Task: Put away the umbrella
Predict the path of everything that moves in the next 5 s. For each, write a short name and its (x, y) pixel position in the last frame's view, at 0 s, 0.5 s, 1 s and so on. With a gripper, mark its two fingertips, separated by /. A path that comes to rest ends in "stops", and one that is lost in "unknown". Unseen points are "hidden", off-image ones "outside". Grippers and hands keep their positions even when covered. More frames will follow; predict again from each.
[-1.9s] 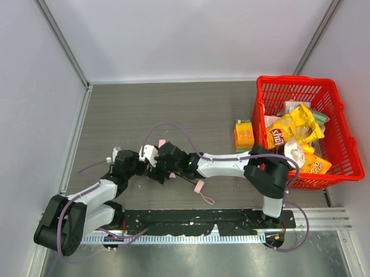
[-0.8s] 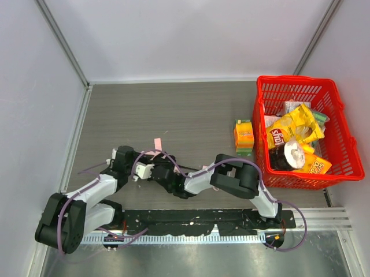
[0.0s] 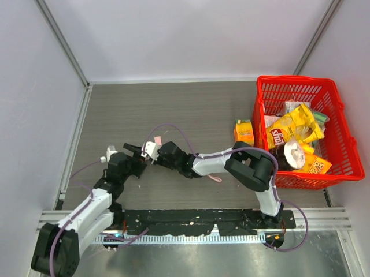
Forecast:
pink and black folding umbrella: (164, 157) (164, 152) (163, 148) (165, 150) (165, 152) (165, 154) (165, 157) (164, 158) (163, 160) stops
robot's left gripper: (145, 164)/(150, 149) (139, 169)/(146, 155) (144, 164)/(151, 150) (149, 154)/(155, 140) (149, 157)/(154, 141) (150, 159)/(154, 143) (147, 166)/(152, 150) (152, 161)/(156, 146) (152, 159)/(156, 144) (152, 157)/(156, 147) (153, 150)/(154, 146)
robot's right gripper: (158, 157)/(160, 153) (156, 153)/(158, 149) (156, 151)/(158, 149) (157, 153)/(159, 152) (157, 154)/(159, 153) (157, 155)/(159, 155) (159, 157)/(160, 158) (158, 158)/(160, 158) (156, 158)/(157, 158) (154, 162)/(156, 163) (153, 159)/(154, 159)

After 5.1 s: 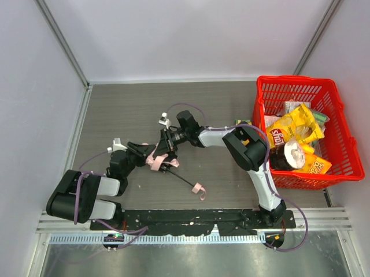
pink and black folding umbrella: (162, 161) (164, 144) (163, 123) (152, 115) (144, 115) (141, 117) (142, 119) (142, 119) (142, 117) (145, 115) (148, 113)
robot's left gripper: (153, 150)/(155, 145) (155, 133)/(156, 129) (155, 112)/(155, 108) (139, 98)/(138, 95) (126, 105)/(125, 101) (130, 110)/(130, 106) (131, 113)/(130, 109) (131, 113)/(128, 108) (132, 111)/(128, 107) (136, 106)/(133, 104) (140, 104)/(138, 101)
robot's right gripper: (153, 158)/(155, 159) (158, 143)/(169, 142) (180, 115)/(192, 115) (206, 119)/(215, 121) (220, 128)/(220, 128) (175, 129)/(175, 129) (177, 131)/(177, 131) (161, 155)/(171, 142) (159, 148)/(164, 149) (159, 149)/(162, 164) (157, 134)/(157, 147)

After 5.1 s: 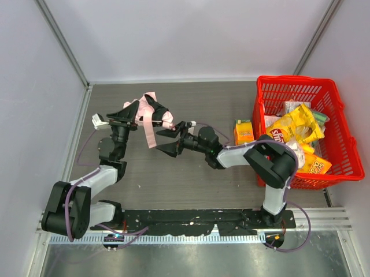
pink and black folding umbrella: (149, 113) (143, 109) (142, 112) (143, 114) (144, 115) (148, 119) (156, 129) (162, 141) (159, 147) (157, 154) (154, 152)
robot's left gripper: (140, 104)/(137, 101) (135, 101)/(130, 98) (133, 104)/(128, 101) (134, 107)/(129, 103) (135, 109)/(130, 105) (143, 110)/(137, 106) (154, 118)/(150, 112) (163, 140)/(163, 134) (163, 152)/(166, 148) (153, 151)/(157, 148) (147, 152)/(150, 148)
robot's right gripper: (156, 135)/(155, 148) (158, 148)/(160, 158) (160, 150)/(162, 144) (149, 150)/(152, 137) (141, 148)/(145, 138) (145, 143)/(145, 143) (158, 136)/(158, 136) (169, 145)/(169, 145) (178, 152)/(179, 152) (174, 151)/(174, 151) (172, 154)/(172, 154)

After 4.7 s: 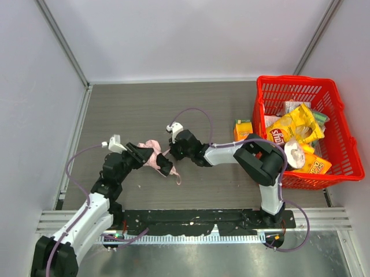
pink and black folding umbrella: (156, 158) (153, 146) (150, 142) (147, 137) (145, 133) (144, 136) (143, 138) (136, 138) (140, 140) (142, 140) (138, 136)
robot's left gripper: (148, 152)/(152, 149) (142, 139)/(145, 135) (137, 120)/(140, 116) (133, 119)/(137, 115) (133, 124)/(138, 123) (132, 128)/(138, 127) (136, 135)/(141, 135) (121, 134)/(126, 133) (129, 132)/(136, 133) stops
robot's right gripper: (173, 151)/(173, 150) (175, 161)/(175, 161) (168, 173)/(168, 173) (170, 170)/(171, 170) (172, 147)/(172, 147) (173, 139)/(173, 139) (175, 118)/(175, 118) (183, 123)/(183, 122) (191, 134)/(201, 125) (165, 152)/(170, 141) (163, 158)/(163, 157)

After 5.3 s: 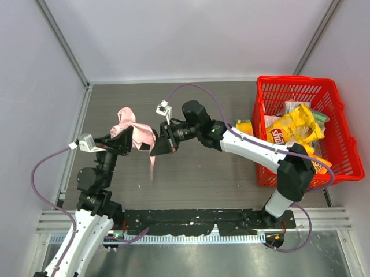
pink and black folding umbrella: (134, 133) (123, 117) (122, 119) (123, 121) (128, 118) (132, 115) (138, 108) (145, 111) (149, 108) (151, 106) (152, 108)
robot's left gripper: (125, 125)/(131, 126) (114, 114)/(119, 113) (109, 116)/(108, 113) (116, 119)/(112, 115) (123, 120)/(118, 116) (122, 112)/(117, 109) (127, 102)/(122, 101) (132, 103)/(129, 103) (138, 102)/(135, 102) (140, 98)/(138, 97) (142, 101)/(140, 99)
robot's right gripper: (151, 155)/(151, 155) (121, 134)/(121, 134) (125, 143)/(125, 143) (124, 142)/(124, 142) (142, 144)/(144, 142) (159, 158)/(173, 149) (159, 137)/(166, 151) (152, 136)/(154, 153) (153, 144)/(155, 160) (151, 145)/(152, 160) (150, 144)/(150, 154)

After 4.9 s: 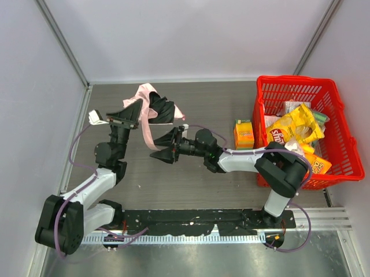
pink and black folding umbrella: (152, 107) (153, 111) (152, 118) (155, 133) (158, 149) (162, 165) (160, 169) (157, 172) (160, 176) (158, 170) (158, 166)
robot's left gripper: (141, 100)/(140, 99) (142, 103)/(140, 102) (144, 111)/(139, 109) (146, 144)/(148, 138) (149, 154)/(151, 147) (154, 164)/(158, 157) (152, 177)/(156, 170) (148, 168)/(152, 162) (148, 172)/(152, 166) (147, 165)/(150, 158) (147, 157)/(149, 151)
robot's right gripper: (149, 144)/(150, 155) (151, 148)/(151, 149) (152, 125)/(152, 125) (157, 123)/(157, 123) (152, 140)/(152, 140) (158, 153)/(159, 153) (153, 170)/(153, 170) (151, 156)/(151, 155) (153, 167)/(153, 167) (158, 154)/(158, 154) (172, 145)/(172, 145)

